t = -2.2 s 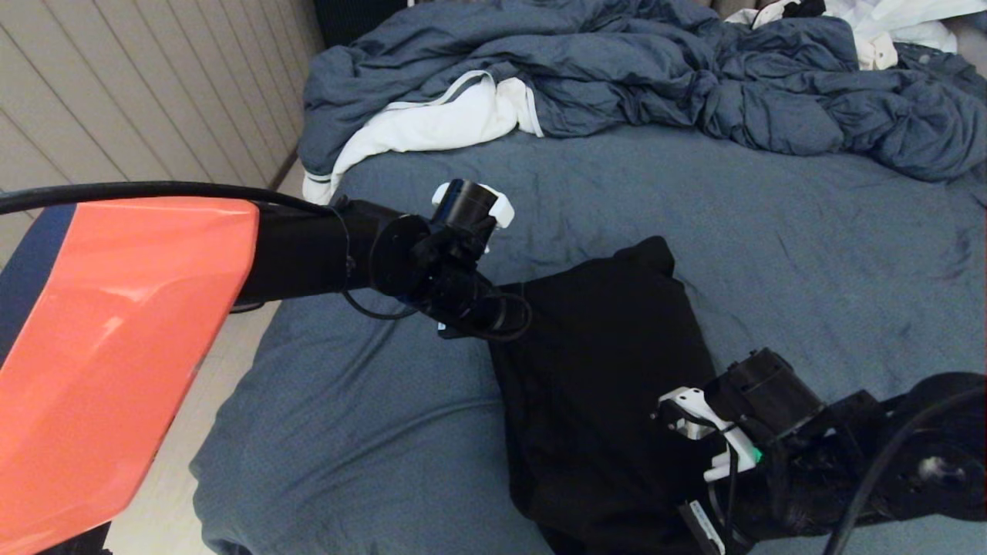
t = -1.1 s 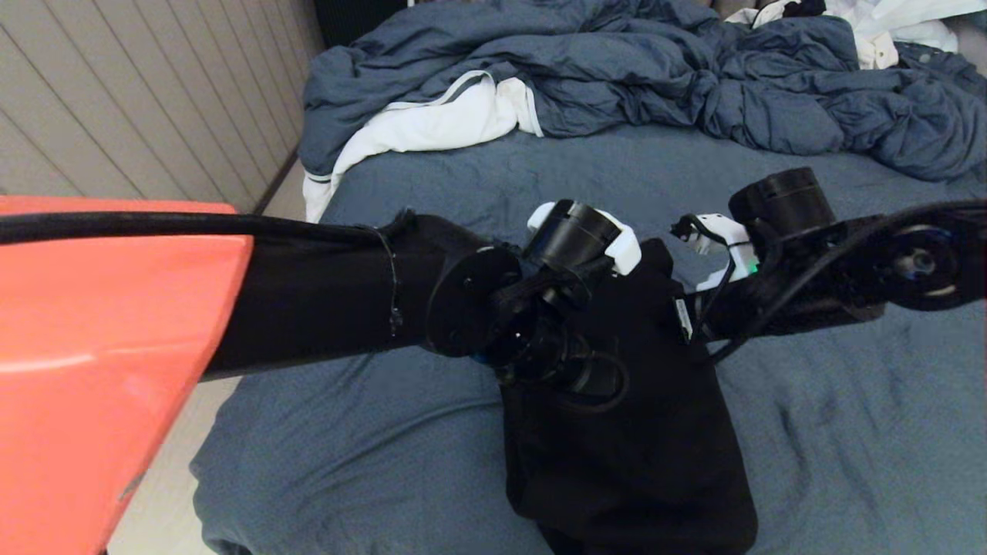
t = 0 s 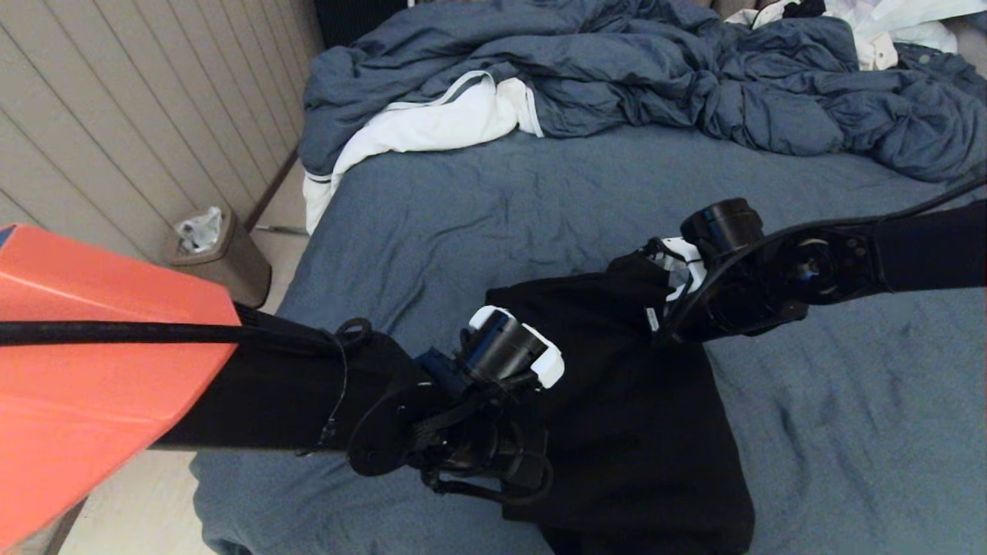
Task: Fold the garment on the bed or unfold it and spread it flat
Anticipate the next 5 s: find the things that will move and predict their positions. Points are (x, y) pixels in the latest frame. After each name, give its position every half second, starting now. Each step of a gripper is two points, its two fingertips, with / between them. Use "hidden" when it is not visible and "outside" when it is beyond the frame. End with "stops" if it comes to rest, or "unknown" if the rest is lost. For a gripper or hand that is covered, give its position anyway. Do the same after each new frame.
robot's left gripper: (516, 450)/(518, 451) (505, 423)/(507, 423) (387, 330)/(389, 330) (145, 368)/(148, 367) (108, 504)/(110, 505) (138, 538)/(140, 539) outside outside outside outside outside
robot's right gripper: (650, 340)/(652, 340) (659, 334)/(661, 333) (701, 308)/(703, 308) (843, 383)/(845, 383) (955, 540)/(958, 540) outside outside outside outside outside outside

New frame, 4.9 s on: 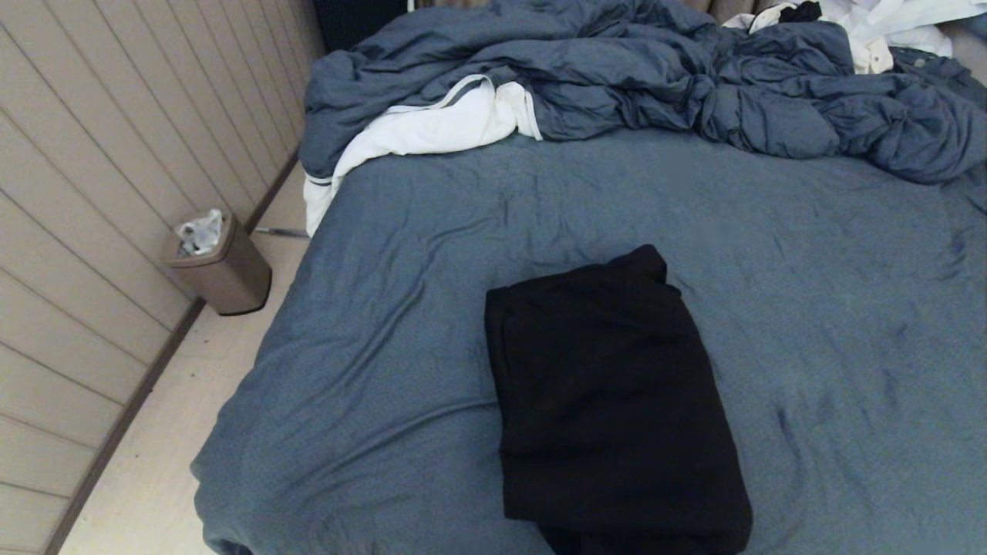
robot's right gripper: outside outside outside outside outside outside (769, 275)/(772, 274) (613, 315)/(615, 313) (555, 369)/(557, 367) (544, 382)/(546, 380) (519, 388)/(540, 368)

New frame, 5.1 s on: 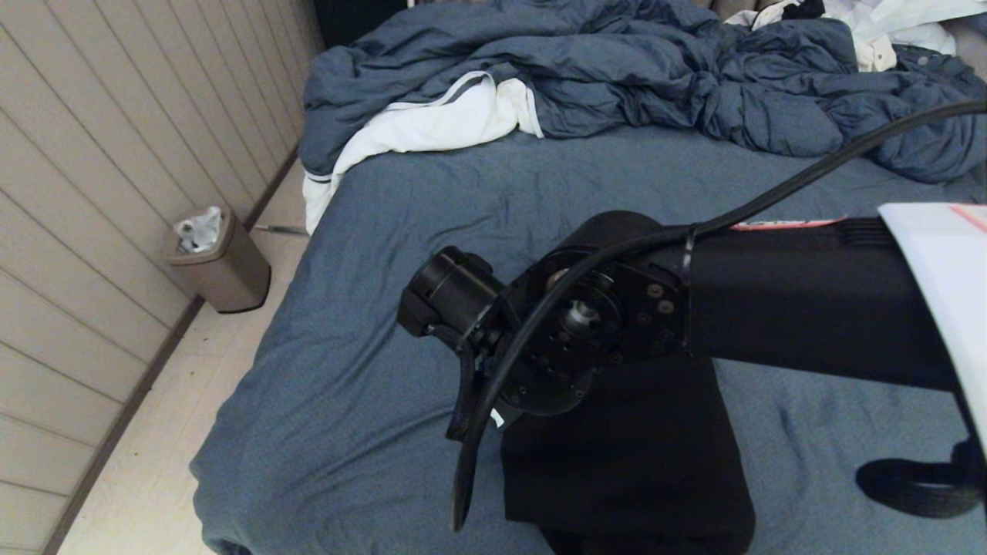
black hoodie: (617, 410) (617, 410) (617, 410) (622, 411) (626, 412) (635, 414) (665, 416) (696, 419) (707, 423) (710, 425) (714, 423)
robot's right gripper: (508, 391)/(539, 362) (494, 418)/(543, 368) (502, 425)/(554, 369) (521, 410)/(542, 388) (554, 374)/(557, 371) (651, 309)/(655, 306) (790, 298)/(796, 296) (871, 350)/(877, 349) (886, 393)/(897, 393) (872, 401)/(939, 401) (904, 361)/outside

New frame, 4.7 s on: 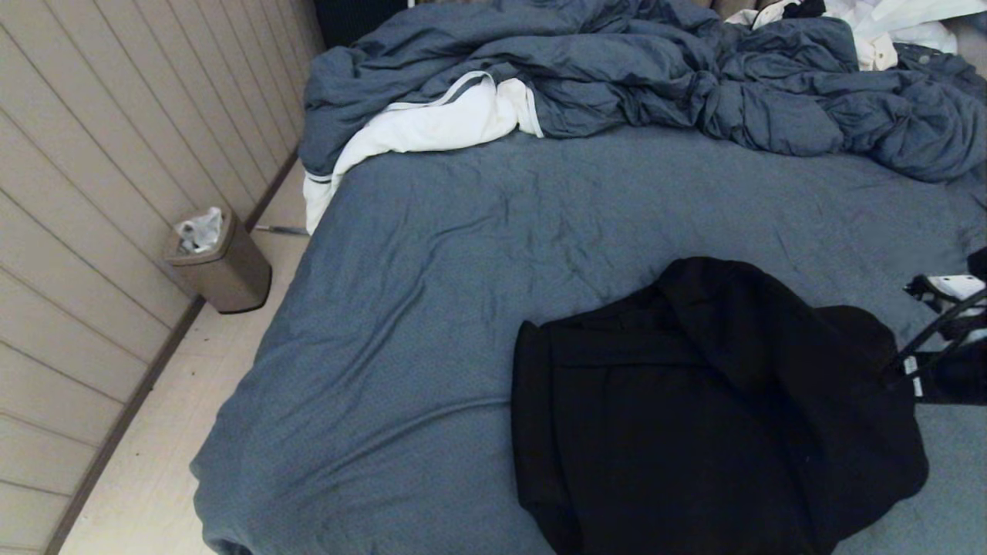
black hoodie: (711, 426) (718, 421) (728, 422) (725, 423) (728, 424) (731, 426) stops
robot's left gripper: outside outside outside outside outside outside outside outside outside outside (232, 433)/(234, 432)
robot's right gripper: (880, 395)/(961, 398) (924, 326)/outside (871, 350)/(967, 353) (830, 340)/(894, 348) (824, 340)/(826, 340) (813, 372)/(815, 372) (899, 402)/(902, 402) (899, 460)/(902, 461) (909, 433)/(912, 434) (928, 345)/(931, 346) (861, 255)/(863, 256)

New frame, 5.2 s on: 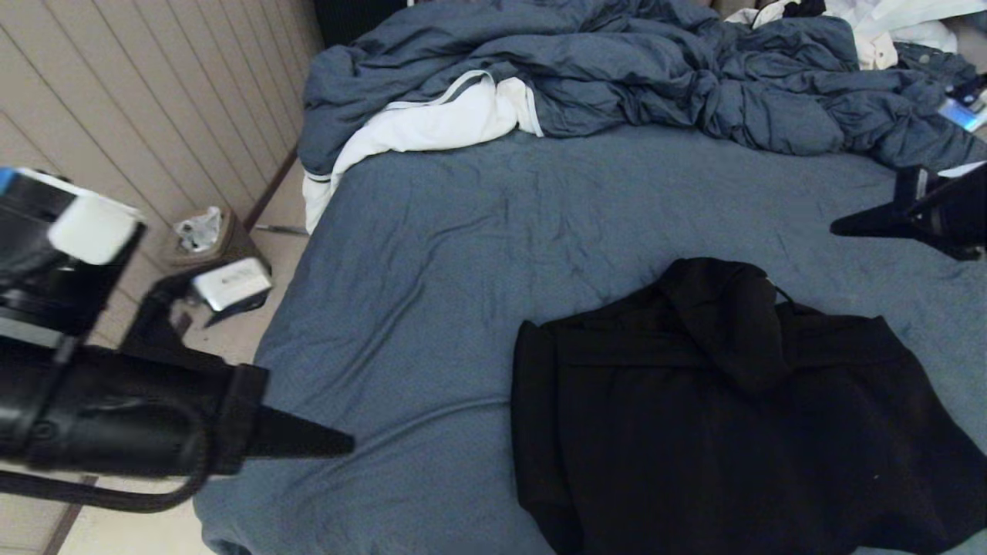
black hoodie: (733, 433) (733, 433) (733, 433) (733, 433) (733, 433) (733, 433) (733, 433) (733, 433) (733, 433) (723, 432) (699, 432)
robot's left gripper: (342, 449)/(349, 449) (442, 439)/(500, 437) (471, 412)/(541, 411) (517, 404)/(590, 406) (520, 406)/(594, 413) (505, 388)/(577, 400) (524, 394)/(599, 410) (537, 404)/(613, 422) (553, 408)/(593, 418) (547, 405)/(549, 405) (495, 403)/(497, 403)
robot's right gripper: (834, 236)/(836, 237) (790, 220)/(792, 221) (777, 219)/(779, 219) stops

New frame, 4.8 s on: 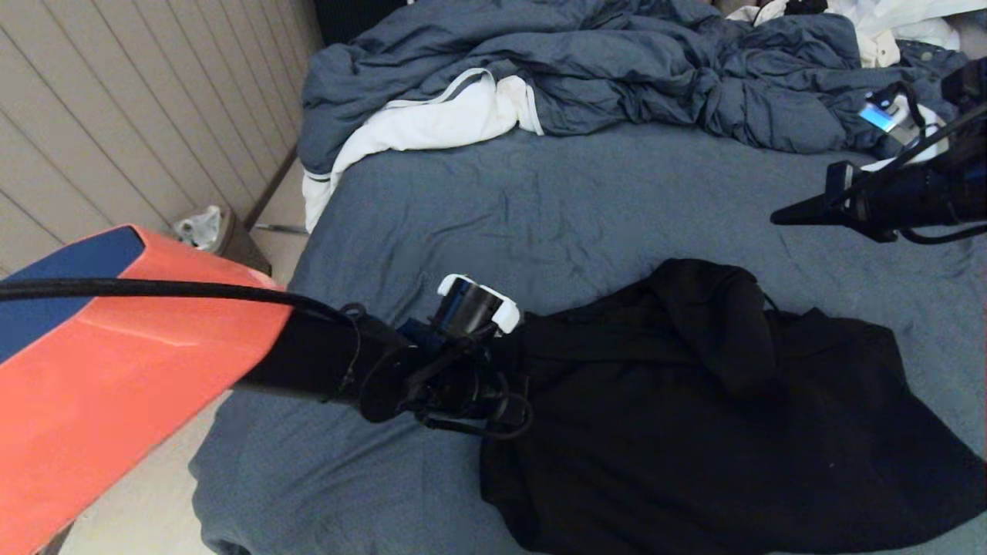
black hoodie: (713, 432) (671, 431) (625, 429) stops
robot's left gripper: (512, 400)/(514, 400) (464, 402)/(465, 402) (406, 382)/(408, 382) (393, 375)/(418, 375) (351, 341)/(406, 338) (327, 352)/(356, 351) (330, 375)/(332, 375) (337, 381)/(338, 381) (344, 387)/(345, 387) (346, 393)/(347, 393) (346, 395)/(348, 395)
robot's right gripper: (776, 225)/(777, 225) (775, 225)/(776, 226) (773, 227)/(775, 228) (771, 230)/(773, 230) (769, 232)/(771, 233) (764, 243)/(766, 243) (711, 307)/(713, 307) (687, 353)/(688, 352) (640, 369)/(641, 368) (635, 350)/(637, 349) (655, 372)/(674, 361)

